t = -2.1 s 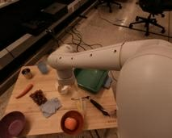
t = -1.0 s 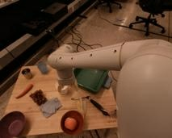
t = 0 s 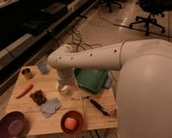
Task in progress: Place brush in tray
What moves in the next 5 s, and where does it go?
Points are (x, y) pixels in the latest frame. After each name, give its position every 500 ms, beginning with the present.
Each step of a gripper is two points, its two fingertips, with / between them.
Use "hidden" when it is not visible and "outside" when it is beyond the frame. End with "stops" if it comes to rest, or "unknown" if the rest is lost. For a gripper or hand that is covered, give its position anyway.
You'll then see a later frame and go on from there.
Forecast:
robot's right gripper: (60, 90)/(77, 89) (66, 91)/(84, 88) (73, 92)/(91, 90) (75, 94)/(92, 92) (92, 102)/(109, 100) (94, 103)/(111, 101) (98, 109)/(112, 105) (106, 112)/(118, 106) (107, 112)/(119, 106) (107, 112)/(118, 103) (104, 109)/(113, 98)

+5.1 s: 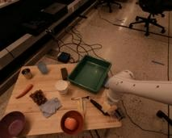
black-handled brush: (107, 110) (107, 110) (106, 111) (106, 113) stops
robot's right gripper: (103, 110)/(112, 99) (98, 113)/(106, 101) (96, 116)/(104, 105) (99, 115)/(102, 110) (100, 113)/(100, 112) (99, 114)/(101, 112) (97, 119)/(104, 109) (96, 121)/(106, 107) (96, 120)/(106, 107) (98, 117)/(103, 111) (99, 114)/(99, 113)

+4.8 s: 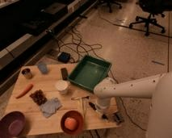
black-handled brush: (106, 114) (105, 114) (108, 111) (113, 101) (117, 91) (121, 81) (116, 80) (115, 79) (119, 75) (118, 70) (112, 65)
robot's right gripper: (99, 115)/(100, 113) (98, 114)/(99, 113) (102, 111)/(102, 110) (113, 98)/(113, 98) (121, 84)/(121, 84) (115, 79)/(115, 79) (108, 79)/(108, 79) (108, 79)/(109, 79) (112, 76)/(112, 76) (114, 70)/(115, 69) (108, 66)/(109, 66)

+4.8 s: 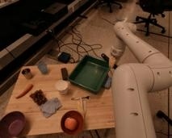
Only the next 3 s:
black-handled brush: (114, 67) (109, 63) (105, 58) (102, 54) (98, 55) (96, 56) (96, 56)
robot's right gripper: (110, 67)/(111, 67) (104, 64)/(104, 64) (101, 59)/(102, 59) (97, 56)/(98, 55) (94, 57)/(94, 56) (92, 58)/(92, 57) (90, 59)/(94, 56)

